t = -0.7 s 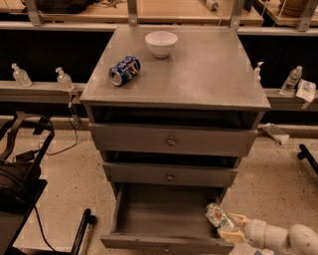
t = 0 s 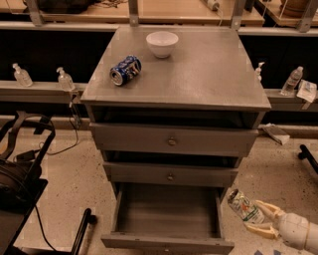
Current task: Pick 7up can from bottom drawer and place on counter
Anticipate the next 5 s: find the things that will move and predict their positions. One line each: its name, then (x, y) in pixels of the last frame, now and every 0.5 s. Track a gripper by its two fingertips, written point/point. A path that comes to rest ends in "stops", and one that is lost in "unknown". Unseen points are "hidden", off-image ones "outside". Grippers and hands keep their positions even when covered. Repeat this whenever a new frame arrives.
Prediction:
white and green 7up can: (246, 207) (249, 169) (251, 125) (251, 77) (252, 29) (238, 26) (215, 48) (201, 63) (201, 63) (204, 62) (205, 62)
robot gripper: (245, 225)/(255, 202) (246, 187)/(260, 164) (246, 144)/(264, 119) (246, 99)/(266, 72) (246, 54)/(269, 24) (233, 45)/(254, 20) (211, 64)/(229, 46) (196, 76)/(213, 64) (196, 76)/(214, 65) (195, 78)/(219, 62) (199, 76)/(230, 55)

